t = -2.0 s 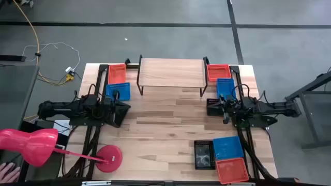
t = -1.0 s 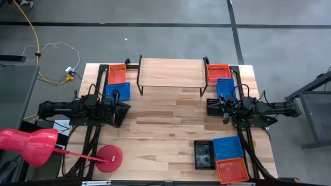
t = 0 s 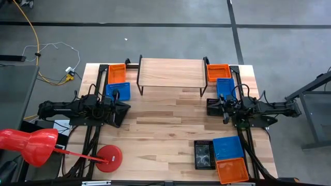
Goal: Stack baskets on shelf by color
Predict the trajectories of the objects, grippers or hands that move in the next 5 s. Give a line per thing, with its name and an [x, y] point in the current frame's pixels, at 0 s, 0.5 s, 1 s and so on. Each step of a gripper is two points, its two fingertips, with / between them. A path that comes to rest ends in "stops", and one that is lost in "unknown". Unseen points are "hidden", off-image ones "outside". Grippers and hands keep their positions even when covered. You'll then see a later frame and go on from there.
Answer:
robot's right gripper: [207, 107]/[207, 107] [207, 107]/[207, 107] [207, 107]/[207, 107] [207, 107]/[207, 107] [207, 107]/[207, 107] [207, 107]/[207, 107] [207, 107]/[207, 107] [221, 82]/[221, 82] [225, 64]/[225, 64] [225, 67]/[229, 68] [227, 70]/[234, 71]

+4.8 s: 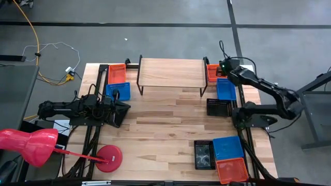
robot's right gripper: [226, 70]/[233, 71] [226, 73]/[231, 74] [223, 73]/[228, 75] [228, 72]/[232, 75] [229, 74]/[233, 77] [227, 76]/[232, 78] [225, 76]/[230, 78] [223, 75]/[228, 77] stops

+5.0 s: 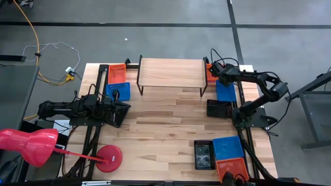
orange plastic basket: [218, 72] [219, 73] [219, 73] [219, 73] [219, 73] [219, 73] [218, 74] [215, 78] [215, 76] [211, 70] [207, 64]
black plastic basket: [219, 108] [219, 110] [219, 110] [219, 110] [219, 110] [219, 110] [219, 111] [219, 115] stops
robot's right gripper: [228, 75]/[228, 75] [231, 72]/[231, 72] [226, 74]/[227, 75] [223, 75]/[229, 78] [224, 76]/[230, 79] [222, 76]/[227, 80] [223, 76]/[227, 79] [225, 76]/[225, 76] [227, 73]/[227, 73] [236, 60]/[236, 60] [222, 49]/[222, 49]

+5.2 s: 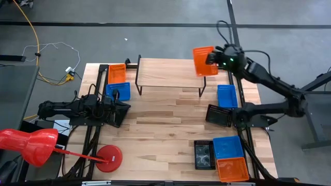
orange plastic basket: [205, 61] [197, 64] [193, 71] [194, 71] [195, 72] stops
robot's left gripper: [131, 107]/[131, 107] [131, 107]/[131, 107] [131, 107]/[131, 107] [131, 107]/[131, 107] [131, 107]/[131, 107] [131, 107]/[131, 107] [131, 107]/[131, 107] [131, 107]/[131, 107] [131, 106]/[131, 106] [130, 105]/[130, 105] [129, 100]/[129, 101]
robot's right gripper: [212, 51]/[212, 51] [203, 56]/[203, 56] [201, 62]/[201, 62] [202, 63]/[203, 63] [202, 62]/[205, 63] [199, 61]/[204, 59] [200, 110]/[200, 109] [195, 102]/[195, 102] [201, 89]/[201, 89] [199, 90]/[199, 90] [191, 102]/[191, 102]

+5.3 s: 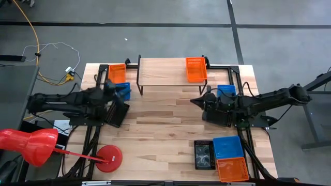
robot's left gripper: [128, 85]/[131, 89] [119, 71]/[125, 73] [121, 73]/[126, 74] [122, 74]/[127, 75] [125, 75]/[125, 75] [124, 71]/[124, 71] [123, 69]/[123, 69] [125, 74]/[125, 74] [125, 74]/[125, 74] [121, 73]/[124, 73] [121, 75]/[126, 76]

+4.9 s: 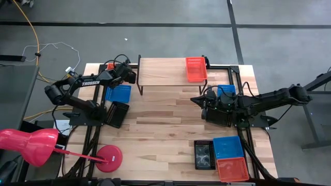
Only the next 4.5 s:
orange plastic basket: [115, 73] [115, 73] [116, 72] [119, 66] [122, 54] [133, 50] [146, 69] [162, 78] [164, 79] [166, 79]
robot's left gripper: [121, 74]/[126, 75] [122, 75]/[125, 76] [123, 76]/[123, 76] [122, 68]/[122, 68] [123, 57]/[123, 57] [134, 57]/[134, 57] [150, 81]/[150, 81] [164, 89]/[164, 89] [166, 89]/[166, 89] [167, 90]/[167, 90]
robot's right gripper: [190, 99]/[190, 99] [190, 99]/[190, 99] [190, 99]/[190, 99] [190, 99]/[190, 99] [190, 99]/[190, 99] [190, 98]/[190, 98] [187, 97]/[188, 96] [177, 87]/[182, 80] [175, 79]/[182, 74] [175, 76]/[180, 72]

